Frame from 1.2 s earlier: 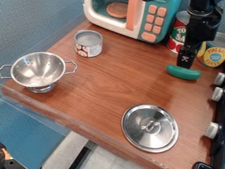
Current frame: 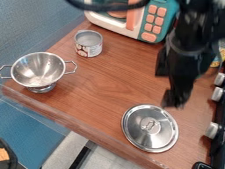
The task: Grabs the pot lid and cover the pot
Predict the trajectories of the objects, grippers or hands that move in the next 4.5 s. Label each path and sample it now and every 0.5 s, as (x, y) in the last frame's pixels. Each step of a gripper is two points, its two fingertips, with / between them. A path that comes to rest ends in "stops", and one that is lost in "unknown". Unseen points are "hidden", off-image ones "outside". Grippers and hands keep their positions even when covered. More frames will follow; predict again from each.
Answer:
steel pot lid: (150, 128) (150, 128) (150, 128) (148, 121) (146, 109) (133, 76) (93, 45) (54, 51) (44, 63) (46, 67)
black robot gripper: (171, 107)/(161, 75) (163, 117)/(154, 92) (155, 128)/(146, 108) (150, 125)/(143, 110) (146, 113)/(143, 103) (132, 79)/(132, 71) (91, 48)/(94, 41) (54, 54)/(57, 46) (45, 64)/(48, 56) (46, 67)/(50, 60)

